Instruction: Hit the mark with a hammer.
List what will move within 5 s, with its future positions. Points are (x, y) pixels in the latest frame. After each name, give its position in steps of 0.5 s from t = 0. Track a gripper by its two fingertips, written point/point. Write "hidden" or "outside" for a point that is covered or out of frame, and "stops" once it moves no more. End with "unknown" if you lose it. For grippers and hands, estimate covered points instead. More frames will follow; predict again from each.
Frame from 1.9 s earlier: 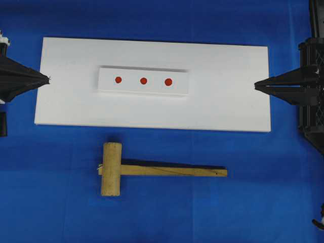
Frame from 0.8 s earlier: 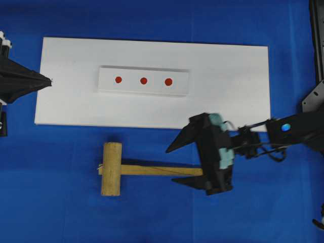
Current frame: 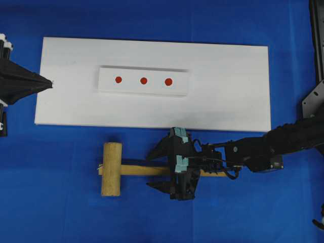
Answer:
wooden mallet: (163, 170) (162, 171) (165, 160) (170, 151) (169, 106) (166, 81) (164, 72) (163, 69) stops
robot's left gripper: (50, 81)/(50, 84) (50, 81)/(50, 84) (51, 82)/(51, 85) (51, 83)/(50, 85) (51, 83)/(51, 85) (51, 83)/(51, 86) (51, 83)/(50, 85) (51, 83)/(50, 85) (51, 74)/(49, 84) (54, 59)/(49, 100) (92, 53)/(91, 93)
robot's right gripper: (148, 187)/(151, 157) (147, 176)/(148, 171) (143, 165)/(144, 159) (150, 155)/(150, 148) (145, 109)/(146, 103) (144, 87)/(144, 80) (143, 74)/(142, 67) (143, 72)/(142, 66) stops

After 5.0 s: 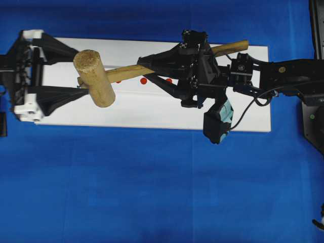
wooden mallet: (163, 68) (163, 68) (163, 68) (162, 71) (162, 74) (162, 77) (162, 82) (163, 85) (163, 86) (168, 86) (172, 86)
robot's left gripper: (90, 53)/(89, 93) (116, 55)/(117, 92) (117, 65)/(117, 84) (117, 66)/(117, 86) (116, 66)/(117, 86) (117, 74)/(117, 95) (117, 76)/(116, 98) (117, 78)/(116, 100) (117, 70)/(116, 107) (100, 67)/(98, 107) (57, 67)/(53, 107)
robot's right gripper: (142, 71)/(142, 65) (142, 71)/(142, 65) (142, 71)/(142, 65) (145, 79)/(142, 62) (151, 88)/(147, 48) (162, 99)/(161, 56) (163, 101)/(162, 71) (162, 85)/(162, 81) (162, 85)/(162, 81) (164, 88)/(164, 85) (178, 90)/(178, 87)

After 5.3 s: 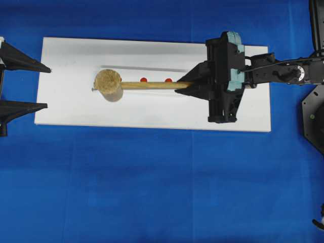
wooden mallet: (175, 86) (174, 76) (172, 74) (174, 80) (183, 81) (193, 82) (202, 84) (210, 86) (219, 89) (221, 85) (221, 78)
robot's right gripper: (177, 88)/(177, 85) (176, 69)/(177, 66) (174, 86)/(175, 83) (173, 81)/(173, 78) (195, 71)/(196, 68) (199, 86)/(199, 84) (199, 82)/(200, 80) (226, 74)/(226, 72) (225, 92)/(225, 90) (222, 89)/(223, 87) (222, 84)/(223, 81)

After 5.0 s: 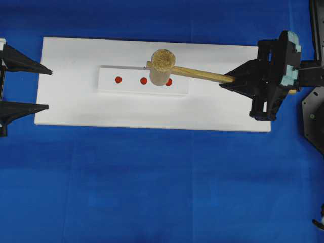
wooden mallet: (221, 78) (186, 82) (177, 85) (169, 87) (162, 89) (162, 90) (161, 91) (158, 92) (157, 96) (158, 99) (158, 101)
robot's left gripper: (52, 69)/(47, 109) (52, 69)/(48, 109) (54, 67)/(51, 107) (92, 65)/(93, 103) (122, 66)/(123, 105) (122, 79)/(122, 99) (122, 79)/(122, 100) (122, 79)/(122, 99) (120, 78)/(121, 98) (118, 88)/(121, 95) (119, 92)/(122, 95)
robot's right gripper: (222, 84)/(223, 81) (186, 87)/(186, 84) (165, 93)/(165, 90) (165, 93)/(165, 91) (165, 94)/(165, 91) (164, 97)/(165, 94) (164, 98)/(164, 95) (160, 113)/(162, 81) (159, 114)/(162, 78) (158, 111)/(162, 74) (159, 112)/(161, 75)

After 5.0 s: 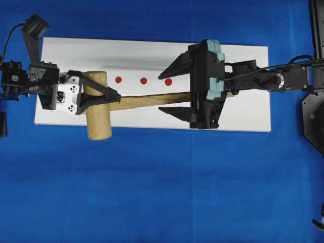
wooden mallet: (158, 101) (158, 101) (158, 100) (161, 100) (171, 99) (178, 109) (174, 135) (167, 166) (163, 171) (161, 173) (161, 173)
robot's left gripper: (119, 92)/(122, 95) (119, 92)/(122, 96) (119, 92)/(122, 96) (116, 90)/(121, 98) (89, 89)/(92, 97) (74, 82)/(76, 95) (73, 61)/(75, 95) (72, 55)/(75, 92) stops
robot's right gripper: (159, 112)/(161, 75) (160, 101)/(160, 95) (160, 101)/(160, 96) (160, 102)/(160, 96) (176, 101)/(176, 95) (178, 103)/(178, 98) (171, 145)/(171, 140) (163, 170)/(163, 165) (159, 176)/(159, 172) (161, 178)/(162, 173) (162, 179)/(163, 174)

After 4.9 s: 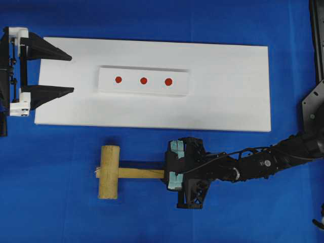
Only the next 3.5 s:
robot's left gripper: (72, 55)/(75, 92) (72, 56)/(75, 92) (72, 56)/(75, 93) (72, 56)/(75, 93) (72, 56)/(74, 94) (53, 55)/(55, 93) (41, 61)/(42, 99) (39, 65)/(39, 102)
robot's right gripper: (162, 179)/(163, 174) (159, 191)/(164, 162) (158, 192)/(159, 156) (165, 143)/(171, 109) (184, 99)/(192, 65) (235, 98)/(240, 64) (260, 103)/(264, 71) (260, 104)/(264, 73)

